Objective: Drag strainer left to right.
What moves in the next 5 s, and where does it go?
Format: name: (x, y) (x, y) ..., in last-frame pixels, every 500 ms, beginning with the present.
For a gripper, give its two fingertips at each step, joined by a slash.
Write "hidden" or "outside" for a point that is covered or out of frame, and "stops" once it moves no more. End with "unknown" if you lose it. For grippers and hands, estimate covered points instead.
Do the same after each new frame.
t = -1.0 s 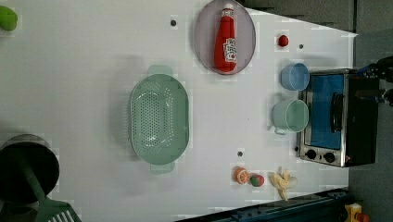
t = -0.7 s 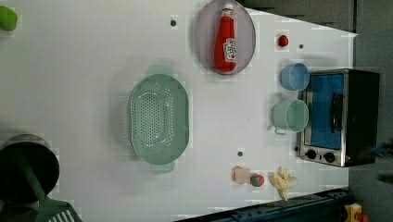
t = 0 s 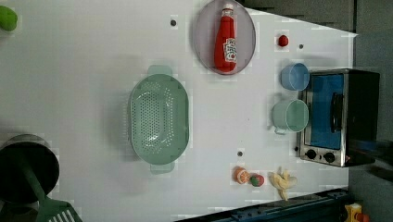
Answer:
green oval strainer: (159, 119) (159, 119) (159, 119) (160, 120) (167, 126) (171, 125) (184, 123) (205, 119) (223, 117) (239, 115) (257, 115)
black robot gripper: (349, 145)/(365, 171) (207, 147)/(232, 170) (178, 126)/(194, 156) (166, 116)/(174, 145) (168, 117)/(175, 145) (179, 113)/(184, 141) (192, 109)/(196, 137) (210, 107)/(213, 133) (226, 106)/(227, 132) (240, 105)/(243, 130) (259, 104)/(262, 128)

